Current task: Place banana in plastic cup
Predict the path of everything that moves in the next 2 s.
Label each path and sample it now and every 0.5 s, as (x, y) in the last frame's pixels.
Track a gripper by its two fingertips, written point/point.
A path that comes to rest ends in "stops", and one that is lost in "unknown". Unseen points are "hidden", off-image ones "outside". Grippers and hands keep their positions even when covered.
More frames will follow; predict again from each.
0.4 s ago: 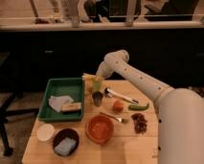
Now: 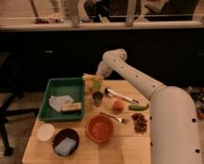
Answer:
robot's right gripper: (97, 77)/(97, 76) (98, 77)/(98, 76) (99, 78)/(99, 77) (98, 83)/(99, 72) (99, 86)/(99, 69)

